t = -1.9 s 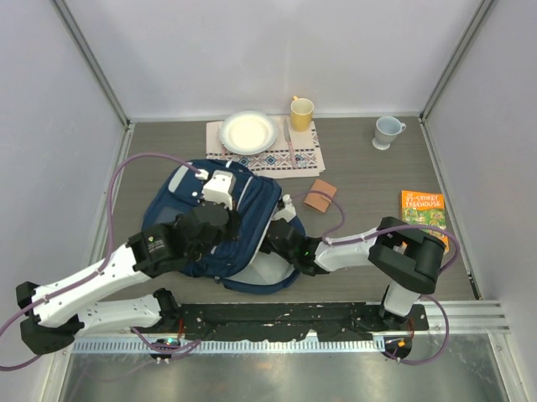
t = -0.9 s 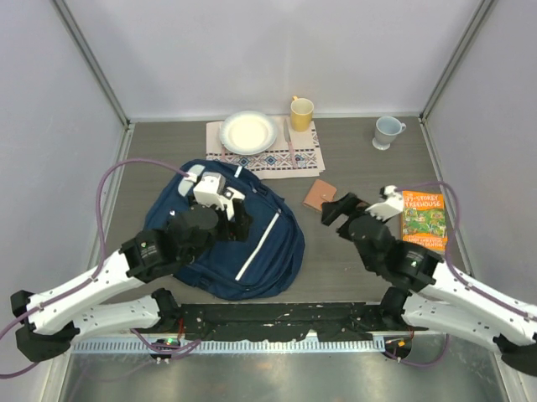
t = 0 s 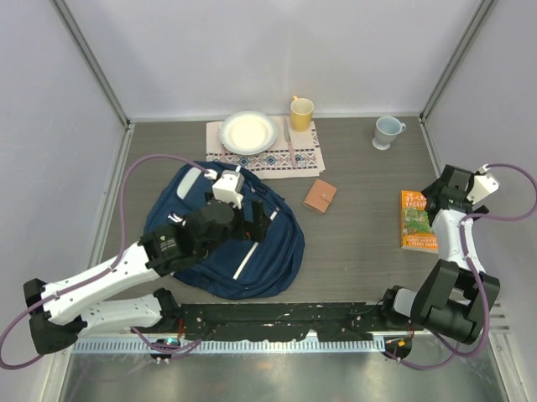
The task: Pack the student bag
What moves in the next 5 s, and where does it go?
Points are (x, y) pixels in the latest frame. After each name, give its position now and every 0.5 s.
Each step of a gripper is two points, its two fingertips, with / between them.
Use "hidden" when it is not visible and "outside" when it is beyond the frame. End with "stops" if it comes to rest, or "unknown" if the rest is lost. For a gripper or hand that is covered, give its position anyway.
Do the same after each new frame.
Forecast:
orange paperback book: (423, 221) (421, 221) (418, 220) (402, 212) (385, 204) (373, 198) (373, 202) (372, 205) (371, 209) stops
robot's left gripper: (240, 214)/(270, 220) (248, 218)/(277, 224) (253, 219)/(281, 226) (280, 211)/(308, 219) (314, 198)/(340, 205) (339, 200)/(362, 206) (347, 201)/(365, 203) (347, 201)/(354, 201) (350, 205)/(354, 205) (347, 207)/(359, 208) (344, 193)/(366, 198)
robot's right gripper: (436, 197)/(456, 221) (433, 205)/(451, 228) (424, 204)/(440, 225) (383, 199)/(398, 211) (385, 199)/(391, 205) (384, 199)/(390, 205) (381, 200)/(387, 206) (383, 211)/(384, 212) (381, 217)/(385, 221) (383, 218)/(383, 218) (385, 211)/(385, 211)

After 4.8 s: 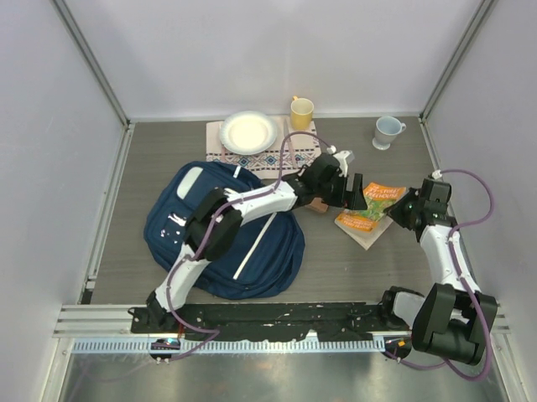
orange paperback book: (371, 213) (366, 209) (352, 198) (337, 199) (335, 196) (323, 195) (305, 177) (301, 173) (301, 173) (298, 174) (294, 175)
robot's left gripper: (347, 204)/(367, 207) (332, 187)/(355, 191) (318, 191)/(339, 192) (320, 184)/(334, 182) (322, 178)/(323, 178) (312, 180)/(314, 180) (287, 160)/(290, 159) (283, 162)/(285, 161) (280, 160)/(282, 159) (277, 159)/(279, 157) (267, 167)/(269, 166)
robot's right gripper: (386, 211)/(386, 211) (383, 202)/(383, 202) (372, 191)/(373, 191) (359, 192)/(359, 193) (357, 194)/(357, 195) (356, 193)/(364, 204) (314, 205)/(320, 216) (305, 199)/(306, 213) (304, 197)/(300, 211) (299, 200)/(294, 214) (302, 196)/(300, 203)

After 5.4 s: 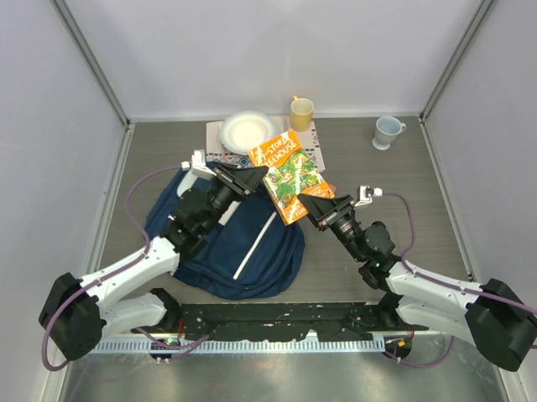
orange paperback book: (291, 176) (299, 184) (307, 193) (314, 196) (327, 197) (361, 191) (363, 194) (359, 196) (353, 197) (348, 199) (342, 203)
robot's left gripper: (264, 170)/(265, 168) (246, 197)/(263, 190) (236, 216)/(258, 211) (232, 222)/(256, 218) (240, 231)/(267, 233) (261, 247)/(289, 260) (284, 264)/(305, 277) (269, 244)/(297, 257) (258, 244)/(282, 257) (259, 246)/(272, 252) (266, 249)/(266, 249)
robot's right gripper: (300, 196)/(299, 197) (310, 192)/(313, 195) (312, 205)/(317, 207) (319, 206)/(324, 209) (330, 205)/(336, 208) (360, 203)/(366, 207) (361, 206)/(368, 209) (359, 206)/(365, 210) (353, 208)/(360, 211) (349, 209)/(356, 212) (345, 211)/(352, 213)

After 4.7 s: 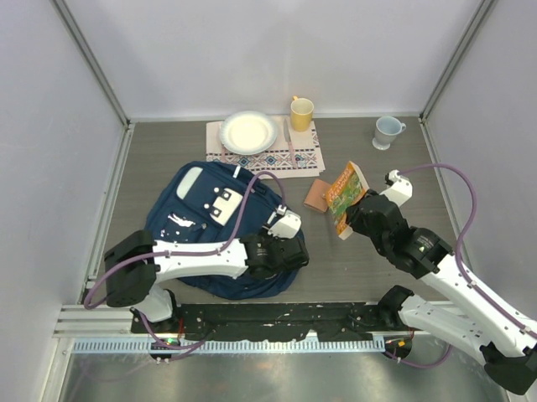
orange paperback book: (347, 199) (340, 205) (308, 222) (276, 238) (259, 241) hidden hidden hidden hidden hidden hidden
robot's left gripper: (260, 246)/(270, 251) (263, 244)/(263, 244) (239, 218)/(239, 218) (233, 220)/(233, 220) (235, 221)/(235, 221) (230, 222)/(230, 222) (231, 222)/(231, 222) (232, 222)/(232, 222) (239, 227)/(239, 227) (242, 230)/(242, 230) (230, 231)/(253, 233)
robot's right gripper: (348, 210)/(354, 212) (343, 213)/(349, 216) (316, 233)/(321, 234) (286, 239)/(289, 241) (258, 244)/(262, 246) (233, 228)/(237, 230) (234, 230)/(252, 235) (263, 234)/(281, 237) (282, 249)/(305, 251) (279, 251)/(298, 252) (293, 250)/(294, 250)

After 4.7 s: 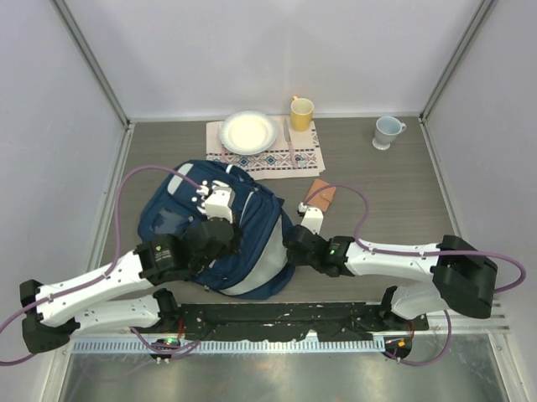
navy blue backpack: (218, 229) (225, 226) (241, 222) (243, 221) (243, 221) (243, 221) (243, 220) (243, 218) stops
robot's left gripper: (241, 231)/(241, 231) (222, 231)/(251, 233) (212, 247)/(240, 243) (227, 270)/(254, 264) (223, 276)/(245, 263) (224, 282)/(243, 265) (227, 271)/(232, 265) (226, 263)/(226, 263) (229, 258)/(229, 258) (228, 257)/(228, 257) (232, 255)/(232, 255)
robot's right gripper: (289, 253)/(294, 253) (298, 240)/(300, 241) (317, 216)/(319, 216) (316, 214)/(318, 215) (315, 214)/(317, 214) (315, 214)/(316, 214) (313, 215)/(317, 217) (314, 205)/(332, 209) (269, 282)/(284, 275) (254, 290)/(268, 284) (252, 294)/(263, 290)

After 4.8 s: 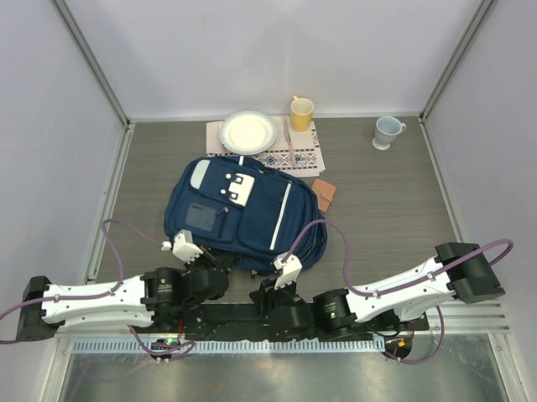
robot's left gripper: (231, 256)/(231, 256) (232, 254)/(232, 254) (232, 254)/(232, 254) (231, 253)/(231, 253) (231, 253)/(231, 253) (230, 252)/(230, 252) (228, 252)/(228, 252) (221, 254)/(221, 254) (210, 257)/(231, 248) (255, 251)/(282, 266) (276, 264)/(297, 287)
robot's right gripper: (252, 294)/(262, 290) (255, 274)/(266, 272) (252, 276)/(262, 273) (250, 268)/(258, 265) (247, 267)/(256, 264) (253, 260)/(255, 260) (261, 261)/(262, 261) (287, 265)/(287, 265) (300, 267)/(301, 267) (300, 266)/(300, 266) (305, 265)/(306, 265)

